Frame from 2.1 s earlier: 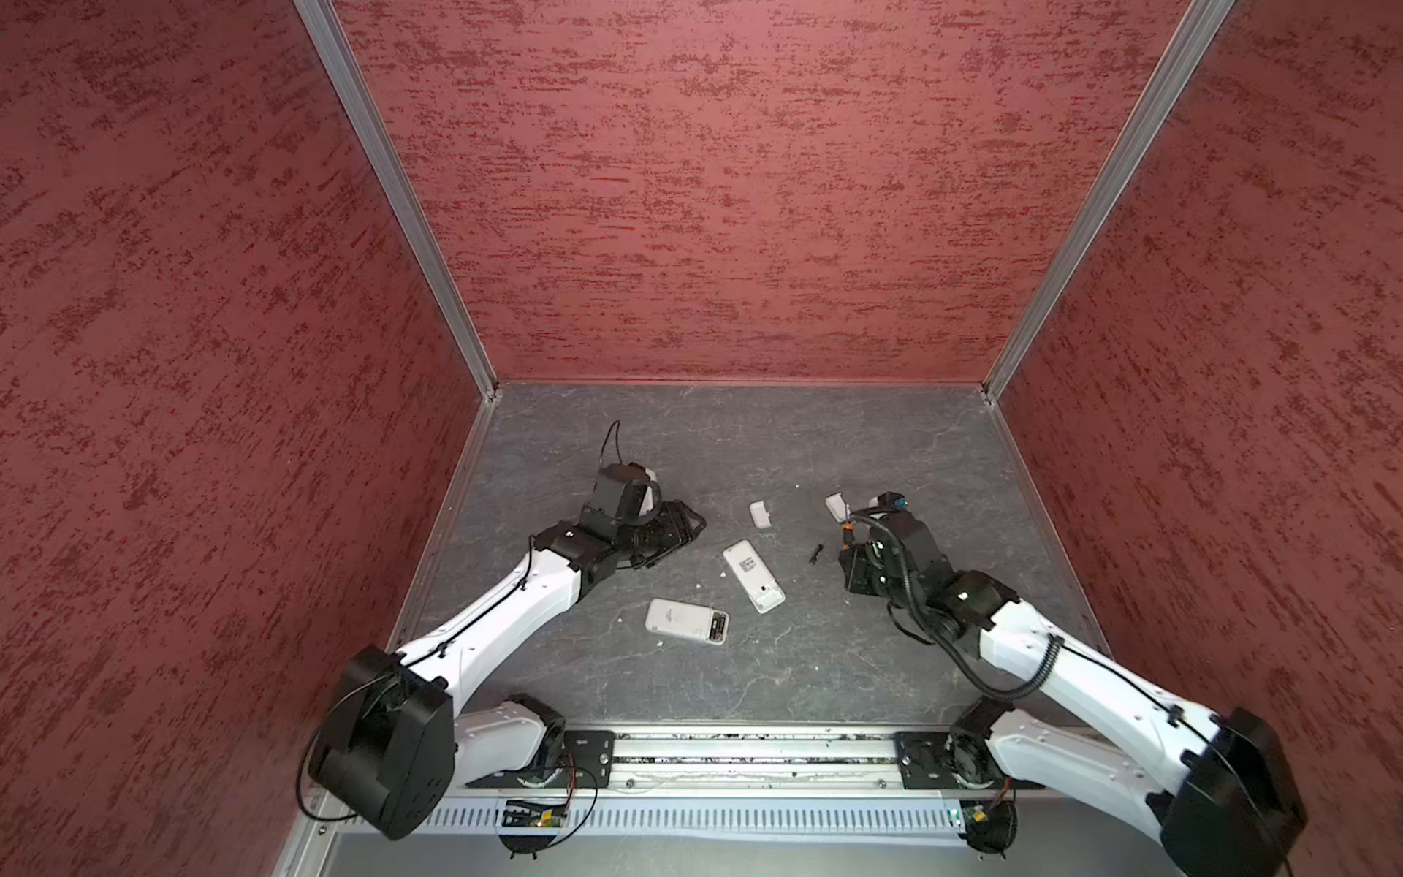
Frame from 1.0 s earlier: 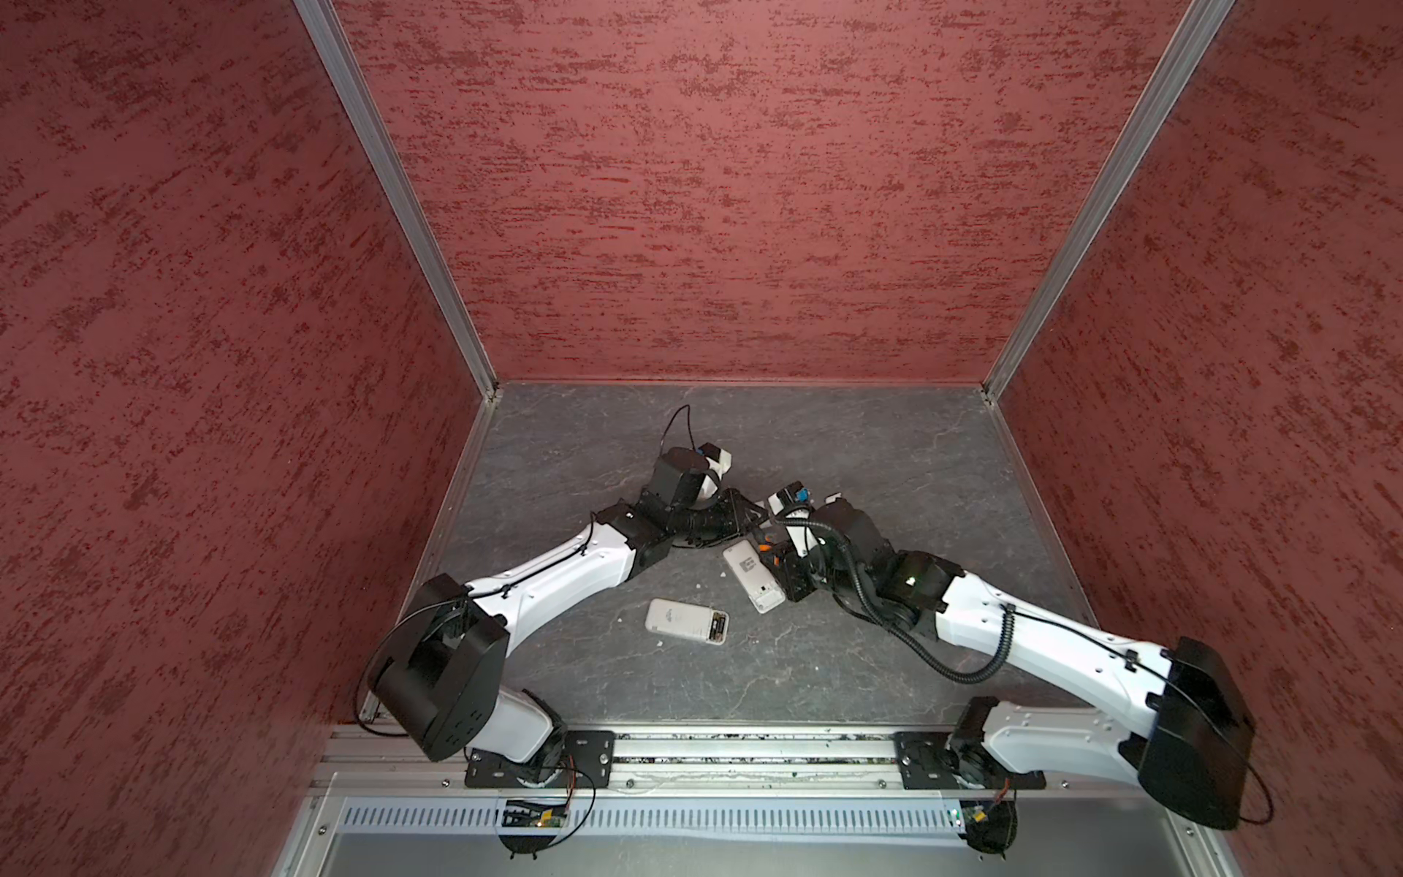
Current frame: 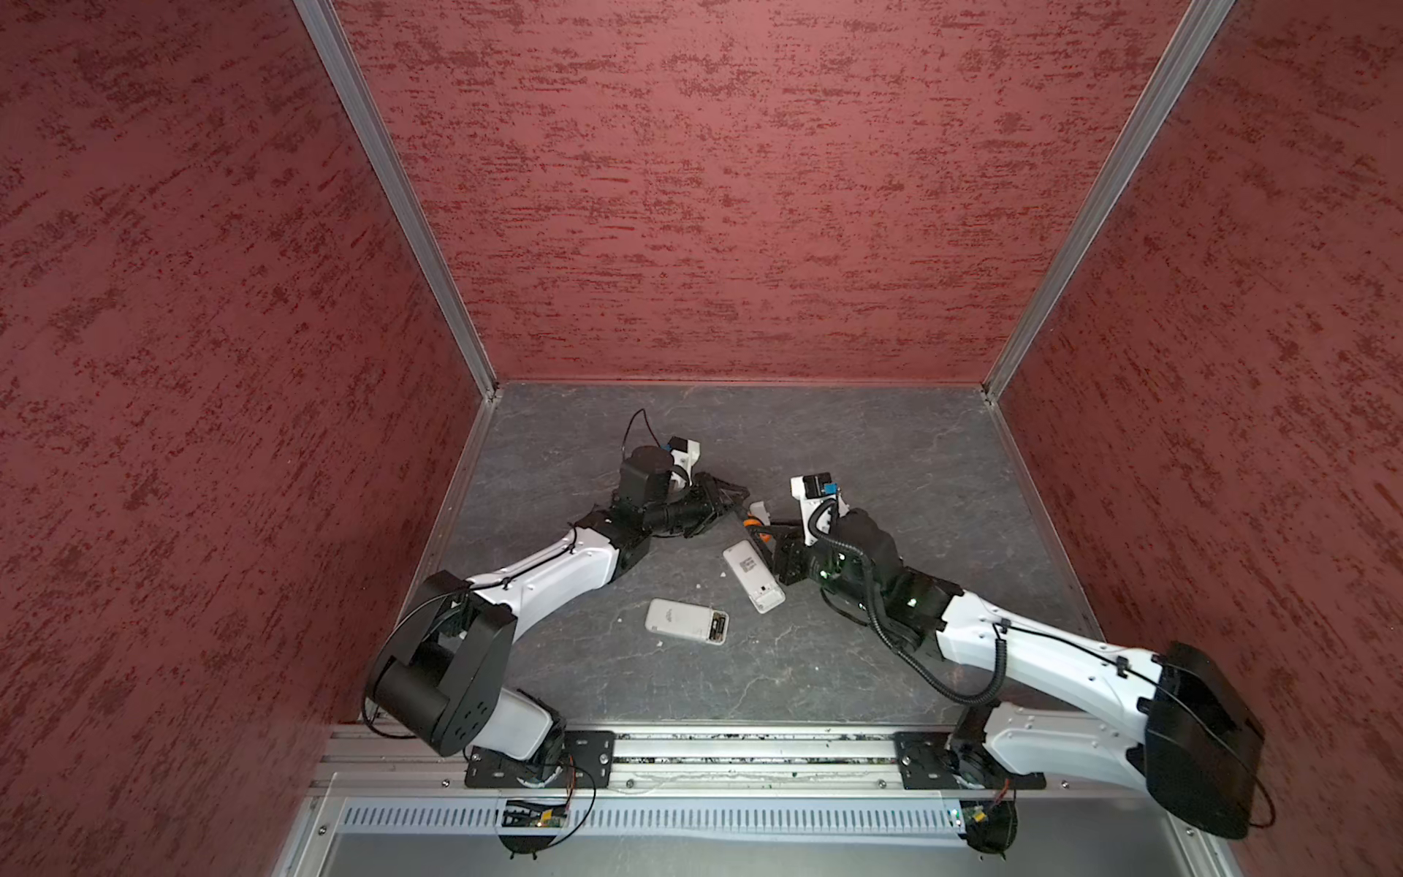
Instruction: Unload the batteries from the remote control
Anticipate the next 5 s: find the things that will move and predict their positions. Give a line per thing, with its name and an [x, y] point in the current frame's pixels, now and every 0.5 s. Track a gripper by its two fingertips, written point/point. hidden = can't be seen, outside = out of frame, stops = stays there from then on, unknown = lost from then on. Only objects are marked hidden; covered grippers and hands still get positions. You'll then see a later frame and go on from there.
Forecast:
orange and black screwdriver: [750, 522] [753, 512] [750, 512] [749, 531] [748, 583] [747, 623] [745, 638] [744, 654] [747, 640] [747, 616] [754, 595]
robot's left gripper: [742, 497]/[747, 492] [750, 495]/[754, 490] [751, 495]/[755, 490] [738, 506]/[750, 493] [665, 549]/[681, 534] [663, 566]/[682, 554] [676, 573]/[696, 563] [679, 572]/[698, 563] [677, 573]/[699, 563] [661, 581]/[697, 570] [663, 593]/[706, 599]
robot's right gripper: [752, 530]/[770, 524] [737, 518]/[752, 515] [743, 512]/[750, 511] [745, 512]/[752, 511] [767, 559]/[775, 557] [746, 652]/[754, 647] [744, 678]/[751, 673] [747, 674]/[756, 670] [753, 650]/[761, 647] [746, 618]/[754, 615] [749, 593]/[758, 589]

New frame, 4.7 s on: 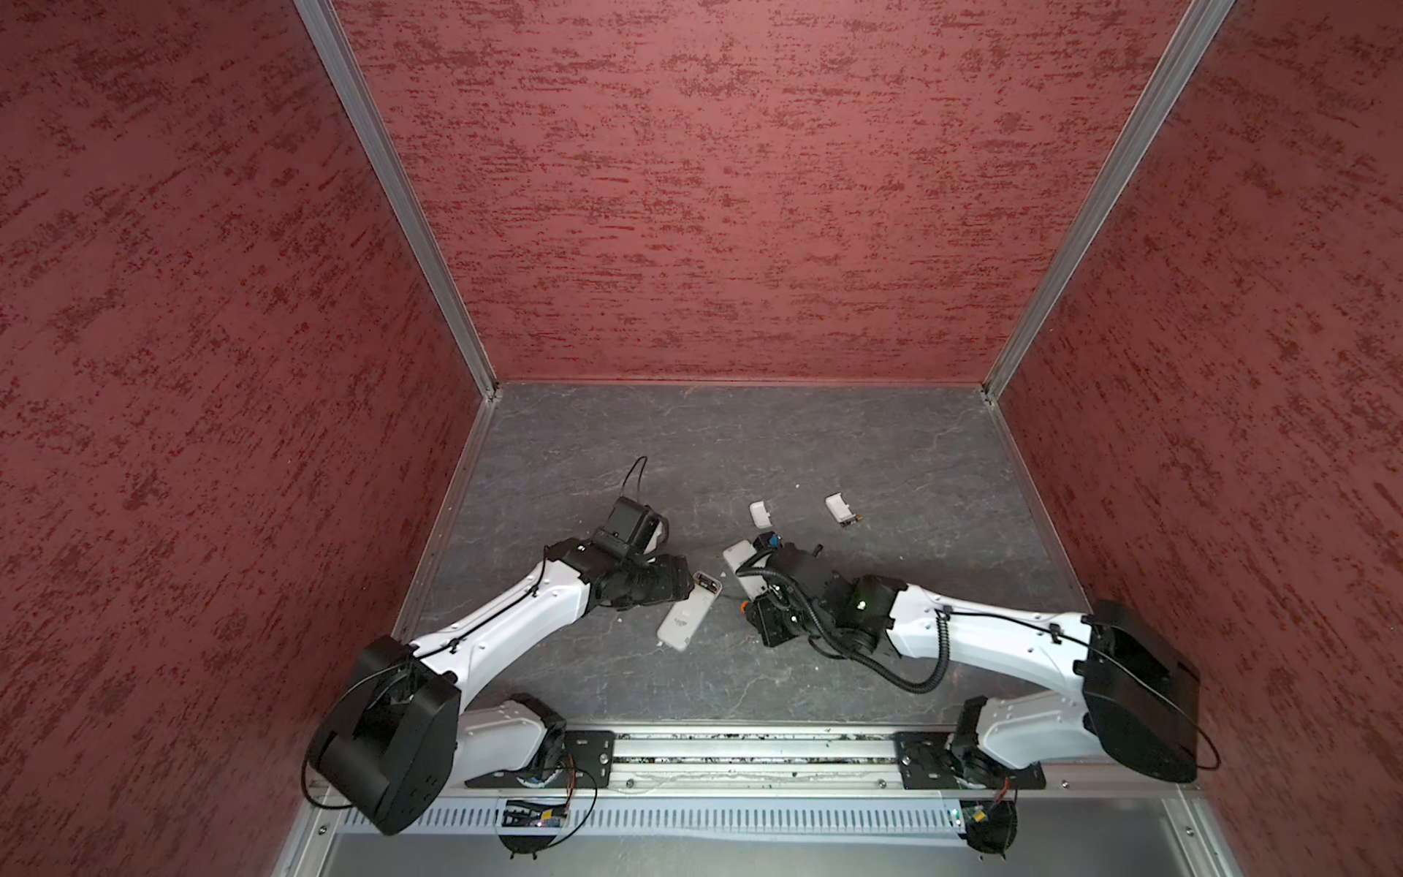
orange and black screwdriver: [745, 607] [759, 587] [762, 584] [761, 587] [753, 589] stops
robot's left gripper: [653, 591]/[693, 584] [663, 602]/[705, 613] [670, 614]/[702, 626] [674, 615]/[701, 627] [675, 616]/[702, 627] [675, 616]/[702, 627] [675, 616]/[702, 628] [676, 620]/[711, 634] [676, 630]/[706, 640] stops
robot's right gripper: [748, 615]/[756, 612] [758, 588]/[767, 584] [768, 586]/[777, 582] [765, 596]/[772, 591] [755, 597]/[762, 592] stops

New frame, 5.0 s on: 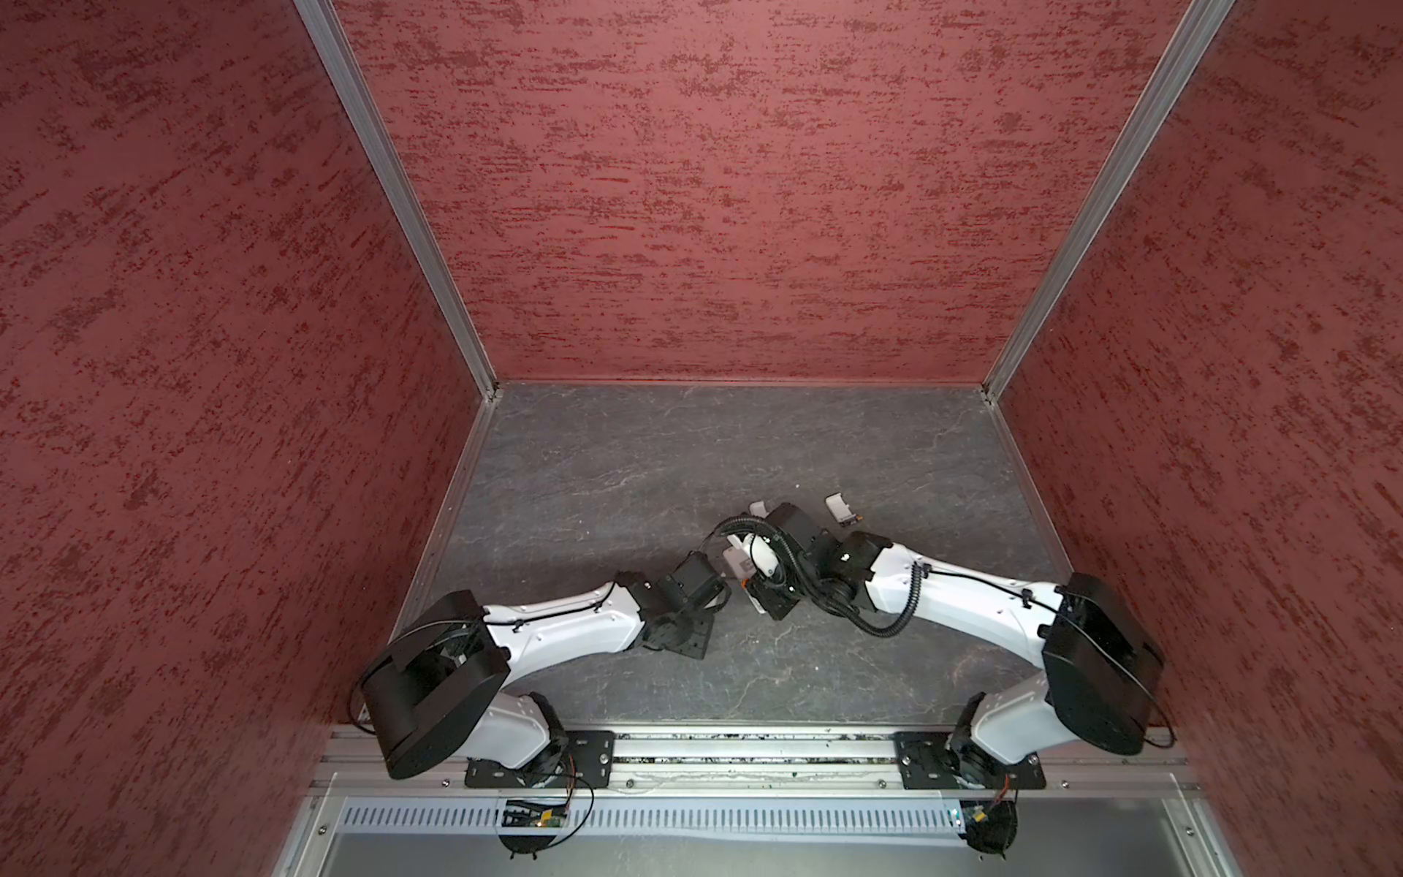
orange and black screwdriver: [748, 581] [750, 581] [751, 581] [752, 581] [751, 580] [750, 579] [754, 581] [768, 589] [784, 597] [800, 601] [795, 598]
robot's left gripper: [677, 632]/[705, 640] [677, 632]/[705, 641] [677, 632]/[705, 641] [677, 632]/[705, 641] [677, 632]/[705, 641] [677, 632]/[705, 641] [681, 631]/[709, 641] [709, 635]/[733, 652] stops
robot's right gripper: [752, 590]/[759, 583] [754, 590]/[760, 583] [754, 590]/[760, 583] [755, 590]/[761, 583] [755, 589]/[760, 581] [753, 588]/[758, 580] [753, 589]/[759, 581] [769, 593]/[776, 586] [787, 603]/[794, 597] [805, 610]/[813, 606] [801, 616]/[810, 611]

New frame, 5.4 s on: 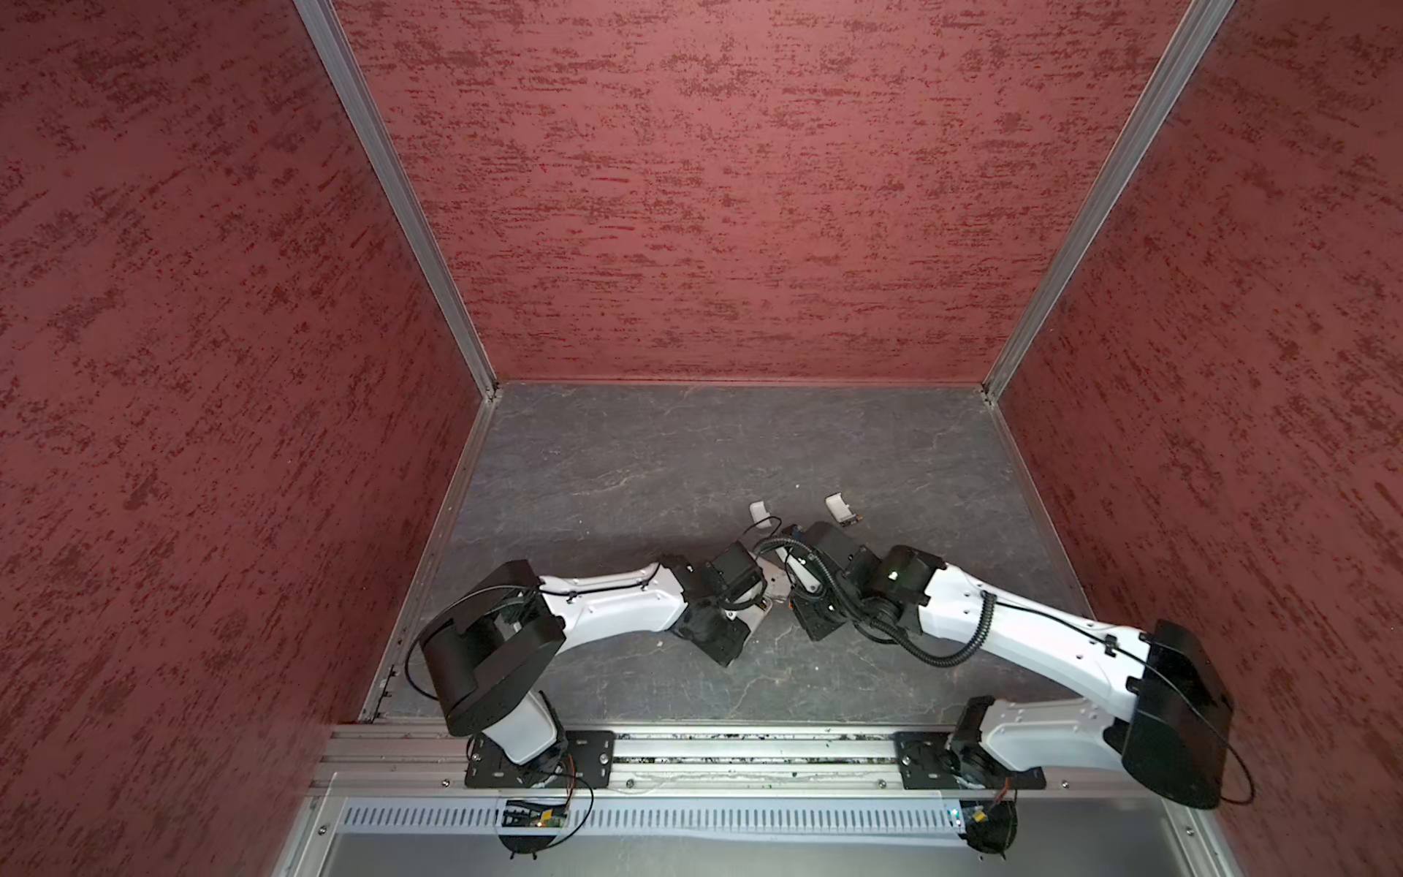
orange and black screwdriver: [791, 596] [789, 599] [786, 602] [785, 601] [774, 575] [751, 530] [735, 506] [729, 482] [728, 457] stops
robot's left gripper: [714, 635]/[737, 654] [714, 635]/[737, 654] [714, 635]/[737, 654] [714, 635]/[738, 654] [697, 592]/[733, 602] [720, 521]/[737, 505] [738, 499]/[746, 488] [734, 475]/[737, 470] [728, 433]/[730, 428] stops
robot's right gripper: [797, 612]/[805, 607] [793, 617]/[801, 611] [793, 617]/[801, 612] [792, 619]/[799, 614] [786, 595]/[794, 590] [748, 529]/[756, 523] [728, 505]/[736, 499] [722, 493]/[739, 483] [741, 455]/[762, 456] [737, 444]/[747, 449] [733, 447]/[739, 450]

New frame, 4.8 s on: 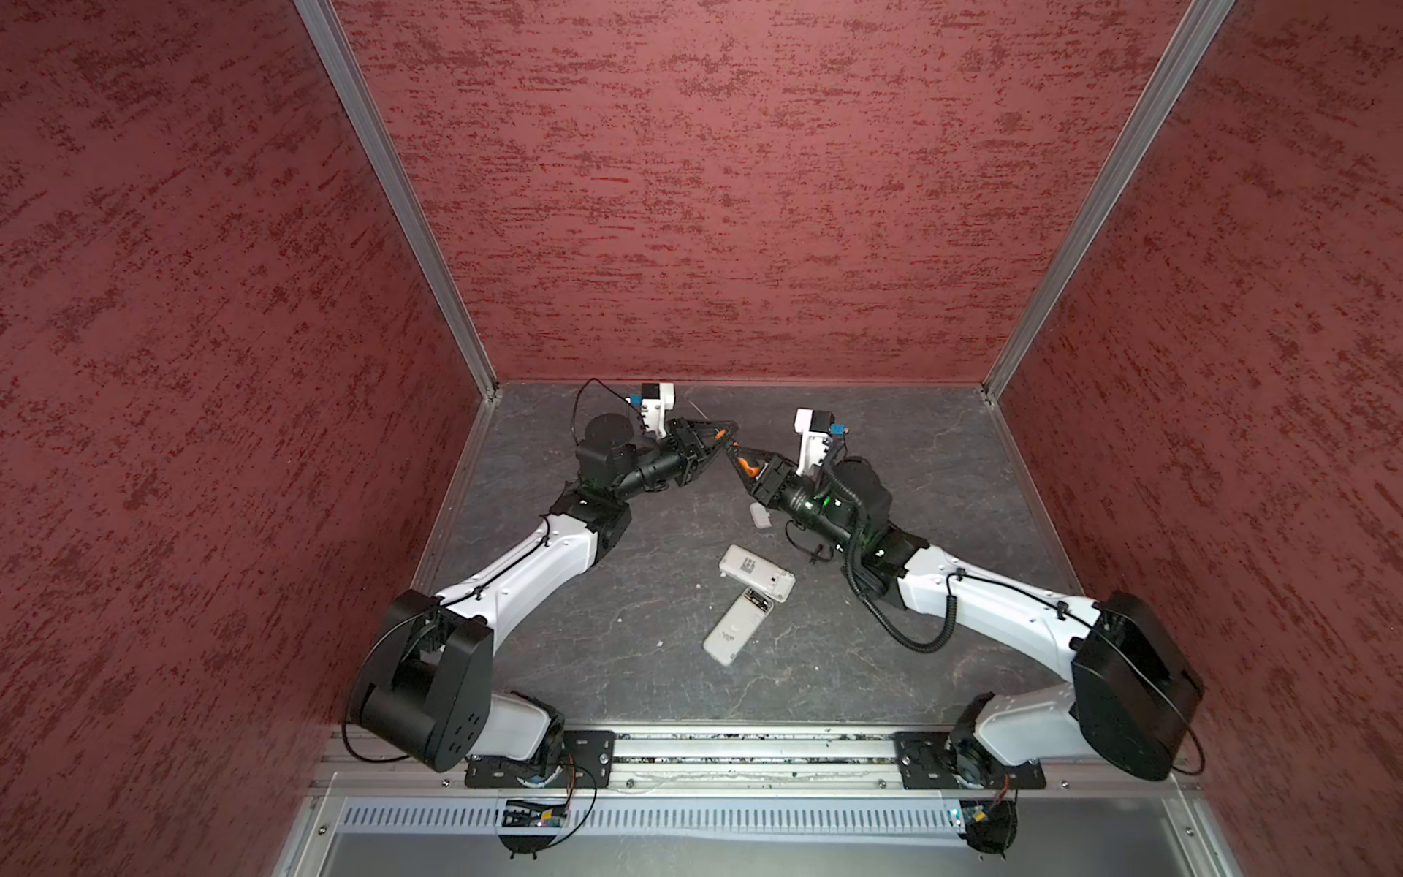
orange and black screwdriver: [732, 449] [745, 455] [779, 497] [813, 586] [814, 596] [806, 603] [800, 604] stops
robot's left gripper: [733, 430]/[735, 426] [735, 437]/[739, 430] [697, 487]/[715, 472] [704, 608]/[740, 609] [714, 624]/[750, 641] [711, 631]/[743, 649] stops
robot's right gripper: [733, 447]/[741, 451] [736, 450]/[742, 453] [791, 496]/[801, 497] [823, 596]/[835, 594] [824, 603]/[837, 601] [812, 609]/[824, 607] [802, 610]/[814, 608] stops

